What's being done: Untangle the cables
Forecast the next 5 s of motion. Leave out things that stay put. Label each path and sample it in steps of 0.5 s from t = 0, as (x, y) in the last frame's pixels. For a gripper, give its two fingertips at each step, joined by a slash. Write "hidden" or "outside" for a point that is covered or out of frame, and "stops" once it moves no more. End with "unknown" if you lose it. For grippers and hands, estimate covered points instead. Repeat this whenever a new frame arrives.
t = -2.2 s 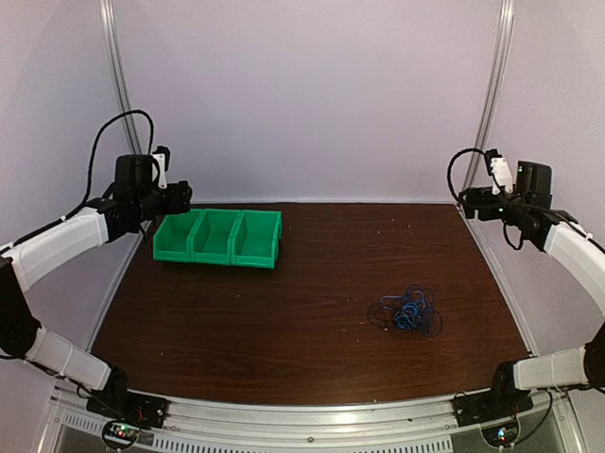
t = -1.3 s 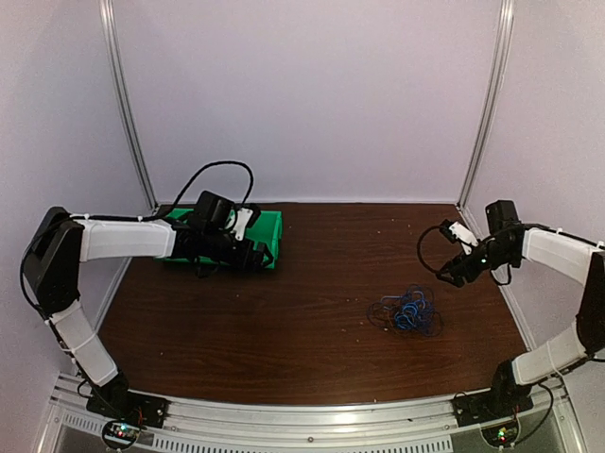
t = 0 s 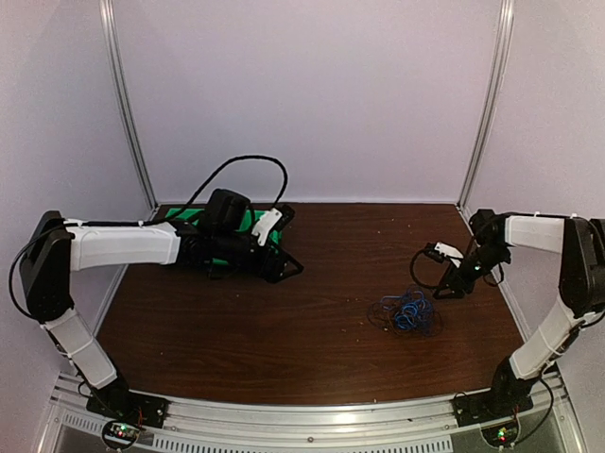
dark blue cable: (414, 307) (414, 307) (409, 296) (400, 281) (398, 277) (398, 254) (410, 199) (428, 157) (416, 190) (391, 253) (389, 257)
dark blue cable: (406, 314) (406, 314) (406, 314) (404, 312) (404, 311) (404, 311) (403, 310) (401, 309) (397, 313) stops
light blue cable: (407, 313) (407, 313) (407, 313) (405, 311) (405, 311) (405, 311) (403, 311) (401, 310) (397, 312) stops
thin dark brown cable: (402, 315) (402, 315) (402, 315) (400, 314) (399, 314) (399, 314) (398, 313) (396, 313) (392, 316) stops
robot's left gripper: (284, 255)/(302, 270) (286, 254)/(302, 269) (298, 252)/(315, 270) (337, 230)/(355, 252) (385, 244)/(398, 257) (407, 267)/(415, 273) (407, 283)/(413, 287) (400, 285)/(411, 292) (379, 292)/(394, 306) (365, 265)/(381, 281) (356, 259)/(374, 273)
robot's right gripper: (435, 297)/(439, 288) (426, 295)/(427, 292) (414, 254)/(414, 254) (390, 209)/(390, 209) (390, 208)/(390, 208) (390, 178)/(390, 178) (430, 58)/(430, 58) (452, 13)/(452, 13) (440, 54)/(440, 54) (400, 180)/(400, 180) (396, 196)/(396, 196)

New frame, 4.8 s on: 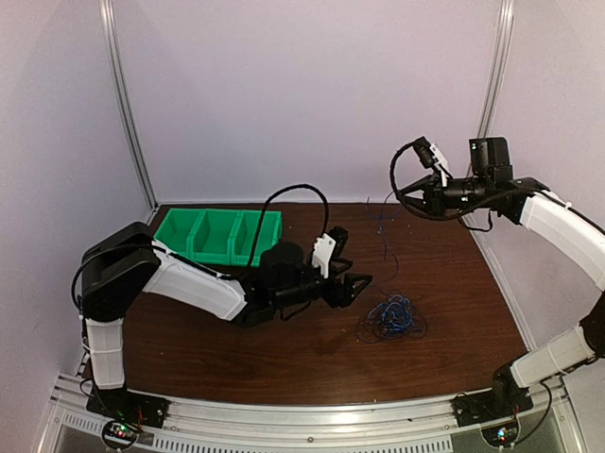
dark blue cable: (389, 262) (387, 248) (385, 233) (386, 228) (372, 260) (336, 271) (328, 269) (324, 259) (276, 198) (241, 166) (223, 157)
dark blue cable: (394, 317) (394, 317) (394, 317) (394, 317) (387, 314) (354, 310) (346, 310) (346, 310) (350, 300) (344, 287) (334, 275)
light blue cable: (395, 315) (395, 315) (395, 315) (395, 315) (387, 312) (349, 308) (339, 309) (338, 310) (344, 302) (343, 290) (338, 280)
thin dark brown cable: (389, 320) (389, 320) (389, 320) (389, 320) (385, 319) (357, 314) (351, 314) (352, 314) (356, 304) (347, 289) (334, 276)
robot's left gripper: (351, 263)/(370, 277) (366, 263)/(381, 278) (379, 248)/(392, 261) (383, 255)/(383, 255) (355, 245)/(355, 245) (320, 216)/(320, 216) (316, 218)/(316, 218) (306, 208)/(306, 208) (248, 132)/(248, 132) (155, 59)/(155, 59) (187, 65)/(187, 65)
robot's right gripper: (397, 196)/(397, 196) (391, 181)/(391, 180) (394, 145)/(394, 145) (400, 149)/(400, 149) (395, 176)/(408, 167) (391, 277)/(395, 255) (354, 302)/(355, 283) (335, 307)/(338, 295) (342, 293)/(344, 287) (385, 263)/(388, 260) (362, 251)/(370, 232)

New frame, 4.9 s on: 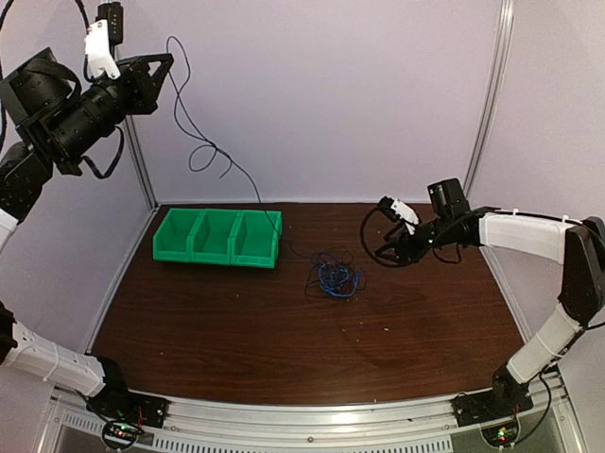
dark blue cable: (222, 158) (224, 156) (185, 122) (74, 148) (196, 170) (234, 189) (205, 166) (173, 144) (153, 152) (150, 159) (158, 182)
dark blue cable: (334, 275) (334, 275) (340, 274) (350, 268) (354, 265) stops
light blue cable: (337, 279) (339, 281) (342, 281) (353, 275) stops
thin dark brown cable: (334, 276) (335, 276) (343, 275) (357, 267) (361, 263) stops
robot's left gripper: (171, 58)/(171, 58) (191, 62)/(191, 62) (111, 7)/(111, 7) (48, 5)/(48, 5) (158, 70)/(158, 70) (203, 102)/(203, 102) (174, 70)/(174, 70) (129, 40)/(129, 40) (117, 54)/(117, 54) (111, 59)/(111, 59) (130, 94)/(130, 94)
robot's right gripper: (376, 254)/(384, 240) (328, 268)/(333, 252) (331, 266)/(333, 263) (372, 254)/(377, 248) (376, 215)/(388, 201) (411, 243)/(427, 231) (412, 238)/(428, 225) (411, 239)/(426, 226) (409, 243)/(423, 231) (408, 247)/(421, 234) (407, 248)/(421, 236)

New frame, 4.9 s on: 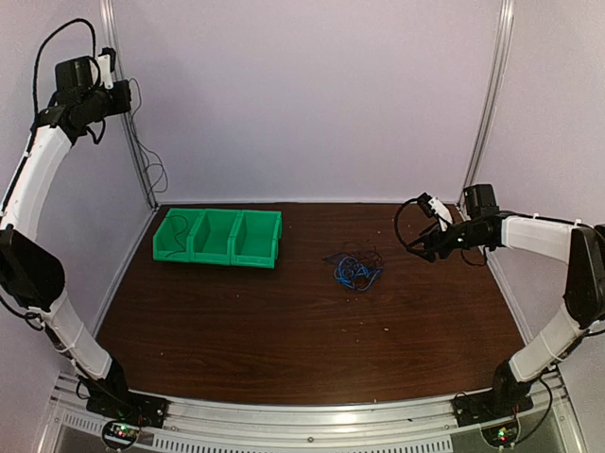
dark blue cable: (156, 178) (173, 207) (167, 216) (175, 223) (176, 228) (178, 233) (178, 234) (179, 234) (180, 233) (181, 232) hidden
robot's left gripper: (130, 94)/(130, 94) (141, 154)/(141, 154) (138, 166)/(138, 166) (153, 180)/(153, 180) (162, 206)/(162, 206) (177, 215)/(177, 215) (181, 221)/(181, 221) (175, 223)/(183, 221) (162, 195)/(175, 192) (228, 188)/(242, 191) (250, 257)/(263, 260)
robot's right gripper: (407, 248)/(421, 236) (407, 250)/(420, 239) (406, 254)/(418, 243) (406, 255)/(418, 243) (406, 256)/(418, 244) (406, 256)/(418, 245) (406, 257)/(418, 245) (406, 259)/(418, 247) (406, 261)/(418, 249) (406, 259)/(417, 247) (358, 266)/(368, 242)

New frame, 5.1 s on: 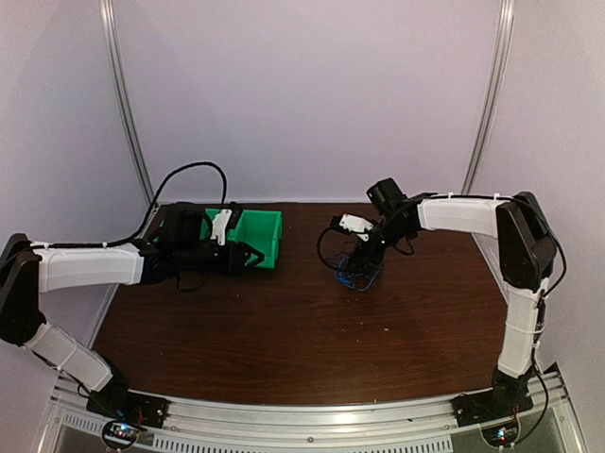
dark blue cable: (354, 265) (360, 272) (362, 287) (363, 295) (363, 296) (364, 297) (366, 297) (367, 298) (364, 290) (354, 268) (354, 238)
light blue cable: (356, 274) (363, 279) (365, 293) (367, 302) (367, 303) (368, 304) (370, 304) (369, 304) (366, 304) (355, 310) (359, 304)
thin dark brown cable: (361, 262) (365, 270) (366, 284) (365, 292) (365, 293) (366, 294) (368, 294) (368, 295) (366, 294) (346, 286) (348, 283)
robot's left gripper: (250, 255)/(263, 257) (254, 251)/(265, 252) (299, 284)/(306, 291) (317, 305)/(322, 313) (322, 307)/(326, 317) (338, 302)/(341, 310) (342, 309)/(343, 314) (340, 306)/(340, 307) (346, 268)/(346, 268) (365, 211)/(365, 211) (359, 174)/(359, 174)
robot's right gripper: (348, 270)/(360, 244) (355, 279)/(362, 266) (370, 280)/(371, 276) (377, 305)/(384, 274) (375, 315)/(378, 287) (379, 295)/(382, 273) (384, 293)/(388, 273) (384, 293)/(387, 273) (388, 279)/(391, 253) (373, 269)/(373, 240) (353, 266)/(350, 247)

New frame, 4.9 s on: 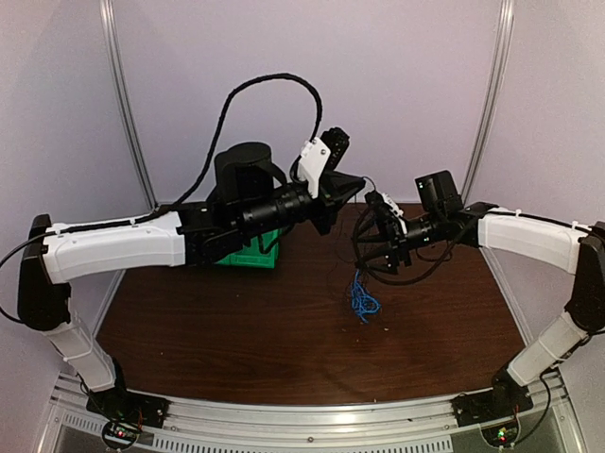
dark blue cable: (356, 243) (339, 213) (286, 150) (286, 161) (271, 147) (246, 118) (191, 96) (240, 170) (307, 249) (317, 260) (317, 263)
light blue cable: (362, 298) (346, 324) (343, 322) (340, 322) (339, 322) (354, 315) (389, 291) stops
thin dark brown cable: (351, 277) (339, 303) (333, 313) (331, 311) (331, 309) (349, 303) (388, 285) stops
robot's left gripper: (362, 182)/(362, 182) (338, 129)/(338, 129) (243, 10)/(243, 10) (265, 63)/(265, 63) (239, 38)/(240, 38) (196, 4)/(197, 4) outside (239, 77)/(240, 77) (290, 194)/(290, 194) (295, 201)/(295, 201) (290, 201)/(291, 201)
robot's right gripper: (356, 265)/(352, 240) (351, 274)/(351, 269) (366, 267)/(368, 263) (346, 287)/(347, 261) (309, 303)/(312, 281) (332, 301)/(335, 292) (391, 273)/(396, 266) (371, 226)/(379, 205) (350, 229)/(352, 205) (320, 239)/(319, 221) (307, 208)/(307, 208)

